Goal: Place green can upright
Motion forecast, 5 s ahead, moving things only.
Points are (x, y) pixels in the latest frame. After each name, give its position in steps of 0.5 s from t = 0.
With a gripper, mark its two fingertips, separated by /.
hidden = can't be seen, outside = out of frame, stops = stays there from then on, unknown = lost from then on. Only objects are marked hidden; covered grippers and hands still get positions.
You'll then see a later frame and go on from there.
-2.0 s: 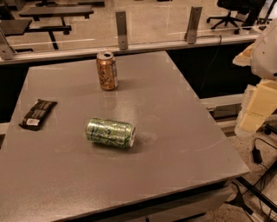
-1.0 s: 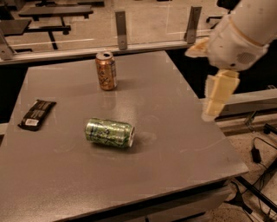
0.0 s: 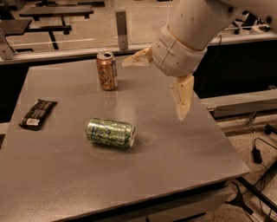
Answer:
robot gripper: (122, 65)/(181, 119) (103, 73)/(173, 114) (85, 85)/(164, 107) (84, 101)/(158, 105) (83, 116)/(151, 102) (85, 130)/(147, 101) (91, 140)/(146, 101) (89, 143)/(140, 101) (89, 149)/(132, 101) (96, 158)/(125, 105) (102, 162)/(122, 107)

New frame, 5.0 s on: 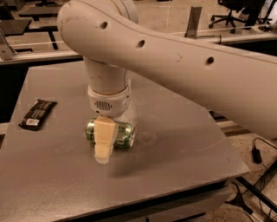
green can: (111, 133) (111, 133) (111, 131) (107, 125) (96, 111) (88, 101) (86, 95) (83, 93) (84, 92) (87, 91) (89, 91)
robot gripper: (102, 162)/(122, 107) (108, 161)/(120, 112) (113, 152)/(120, 118) (110, 142)/(118, 118) (95, 129)/(115, 107) (82, 118)/(112, 100) (75, 112)/(110, 100) (70, 109)/(106, 98) (68, 106)/(105, 98) (67, 103)/(107, 101) (67, 98)/(107, 105)

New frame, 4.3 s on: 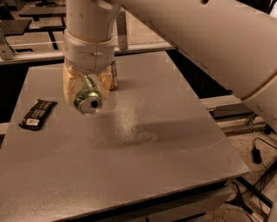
green can: (86, 91) (88, 91) (91, 91) (93, 92) (95, 92) (97, 93) (99, 94) (103, 93) (108, 91) (110, 93) (110, 93)
robot gripper: (68, 104)/(106, 99) (67, 100)/(107, 104) (67, 95)/(107, 108) (68, 91)/(107, 111) (71, 88)/(106, 113) (74, 86)/(106, 114) (77, 84)/(106, 115) (85, 82)/(108, 115) (95, 77)/(113, 112) (99, 79)/(115, 113) (100, 79)/(114, 112)

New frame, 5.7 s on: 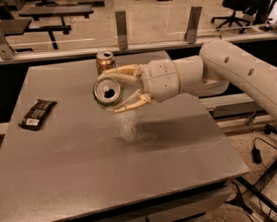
green can: (109, 92) (108, 89) (112, 91) (120, 99) (123, 100) (125, 99) (127, 97) (125, 101) (123, 106) (122, 109) (121, 111)
robot gripper: (99, 77)/(112, 111) (101, 71)/(106, 108) (109, 70)/(105, 105) (122, 78)/(110, 110) (128, 80)/(113, 109) (130, 77)/(114, 105) (134, 76)/(116, 101) (133, 81)/(116, 103) (130, 85)/(114, 107) (128, 89)/(113, 111) (126, 90)/(111, 113)

